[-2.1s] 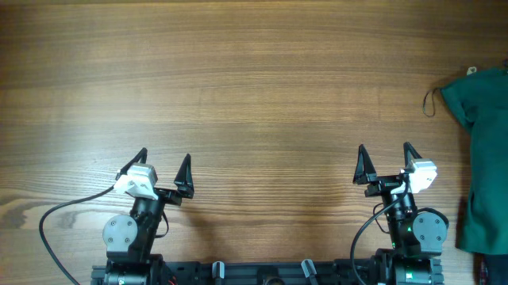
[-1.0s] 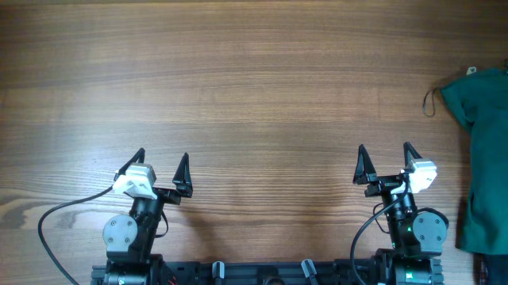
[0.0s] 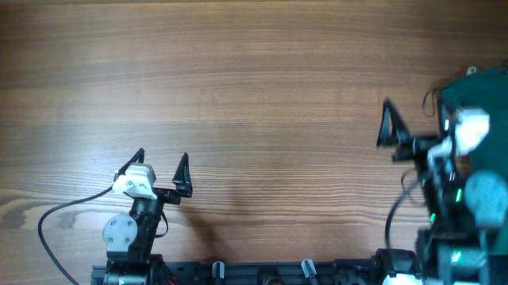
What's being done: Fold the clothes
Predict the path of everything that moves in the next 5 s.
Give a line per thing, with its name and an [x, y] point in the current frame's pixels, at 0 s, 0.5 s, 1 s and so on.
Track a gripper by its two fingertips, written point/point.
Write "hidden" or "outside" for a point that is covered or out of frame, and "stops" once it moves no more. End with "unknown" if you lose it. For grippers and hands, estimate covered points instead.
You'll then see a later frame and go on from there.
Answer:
green shorts: [487, 154] [487, 154] [487, 154] [487, 154] [487, 154] [431, 139] [370, 122] [320, 114] [296, 115] [288, 118] [285, 120]
robot's right gripper: [388, 96]/[438, 92] outside outside outside outside outside [346, 21]/[346, 21] [225, 90]/[225, 90] [193, 124]/[193, 124] [189, 138]/[204, 128] [292, 69]/[328, 68]

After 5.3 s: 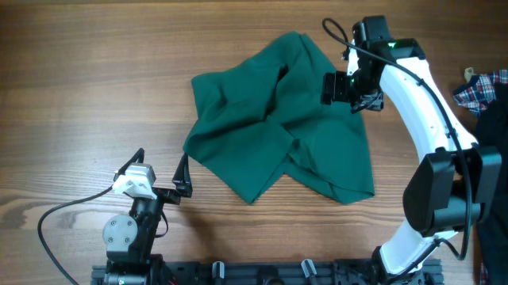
green shorts: [283, 122] [283, 122] [283, 122] [283, 122] [292, 121] [302, 120] [306, 120] stops
robot's left gripper: [144, 149]/[184, 153] [144, 149]/[184, 153] [144, 149]/[184, 153] [144, 149]/[184, 153] [144, 149]/[184, 153] [140, 145]/[181, 149] [143, 72]/[186, 75] [187, 62]/[216, 72] [209, 79]/[232, 94] [217, 92]/[219, 94] [215, 69]/[220, 72]
robot's right gripper: [323, 99]/[357, 104] [339, 126]/[339, 126] [333, 148]/[333, 148] [345, 133]/[345, 133] [388, 85]/[388, 85] [339, 48]/[360, 55] [337, 63]/[362, 71] [342, 71]/[369, 78] [344, 73]/[372, 80] [346, 74]/[371, 81] [338, 111]/[357, 116]

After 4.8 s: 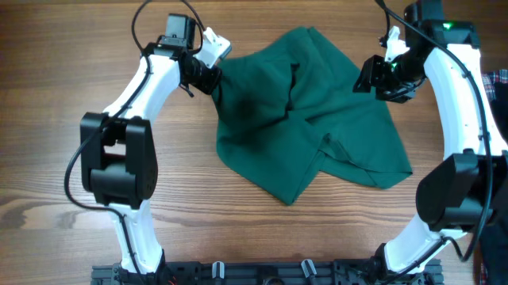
green shorts: [306, 116] [306, 116] [306, 116] [306, 116] [306, 116] [306, 116] [306, 116] [306, 116] [306, 115] [306, 113] [297, 110]
robot's left gripper: [216, 78]/[219, 80] [215, 68]/[220, 72] [211, 65]/[223, 73] [209, 66]/[227, 78] [208, 68]/[227, 81] [207, 68]/[227, 82] [206, 69]/[227, 82] [206, 69]/[226, 82] [206, 66]/[227, 77] [203, 67]/[231, 81] [215, 74]/[218, 75]
robot's right gripper: [355, 90]/[375, 96] [297, 152]/[313, 155] [292, 193]/[308, 198] [274, 179]/[293, 187] [290, 176]/[305, 183] [297, 161]/[313, 168] [301, 161]/[307, 162] [296, 156]/[306, 157] [300, 149]/[300, 149] [300, 144]/[300, 144] [301, 145]/[301, 145]

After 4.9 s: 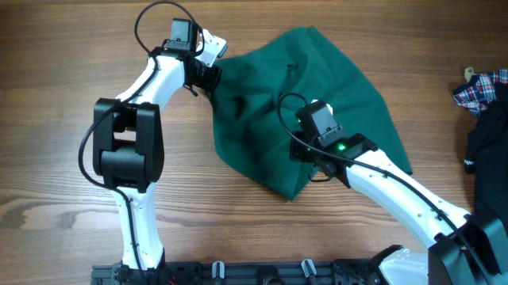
green shorts: [306, 112] [275, 102] [247, 93] [246, 93] [246, 93] [247, 92] [248, 92] [250, 89] [263, 67] [239, 47] [223, 45]
robot's left gripper: [214, 77]/[219, 79] [185, 45]/[186, 46] [171, 30]/[172, 30] [172, 30]/[174, 31] [172, 32]/[175, 33] [172, 32]/[176, 33] [172, 32]/[176, 33] [173, 31]/[174, 31] [149, 7]/[150, 7] outside outside
robot's right gripper: [300, 144]/[300, 144] [329, 121]/[329, 121] [340, 110]/[345, 111] [276, 139]/[287, 143] [270, 145]/[281, 151] [262, 143]/[272, 150] [262, 147]/[262, 147] [295, 95]/[295, 95] [344, 36]/[344, 36] outside outside

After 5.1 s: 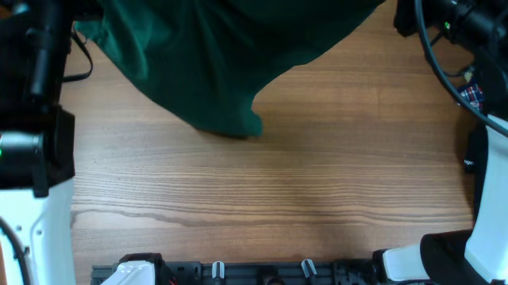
green shorts: [221, 46] [248, 66] [258, 97] [261, 47] [245, 33] [190, 89] [181, 66] [196, 48] [197, 62] [196, 58] [193, 56]
robot's left gripper: outside outside [100, 36]/[100, 36] outside outside outside outside outside outside stops
robot's right gripper: outside [442, 3]/[442, 3] [437, 43]/[437, 42] outside outside outside [385, 31]/[386, 31] [312, 44]/[335, 41] [264, 81]/[279, 80] [252, 78]/[265, 75] [246, 74]/[257, 69]

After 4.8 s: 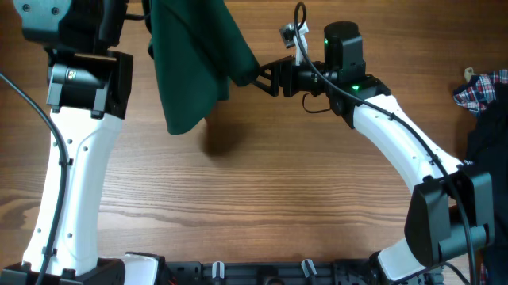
green shorts: [195, 55] [190, 56] [193, 54] [224, 50] [244, 49] [266, 62] [258, 74] [252, 43] [247, 35] [210, 73] [208, 73]
robot's right gripper: [247, 76]/[258, 71] [232, 77]/[245, 71] [237, 66]/[241, 66] [269, 49]/[269, 49] outside outside [433, 7]/[434, 7] outside outside [370, 5]/[370, 5] [281, 62]/[300, 62]

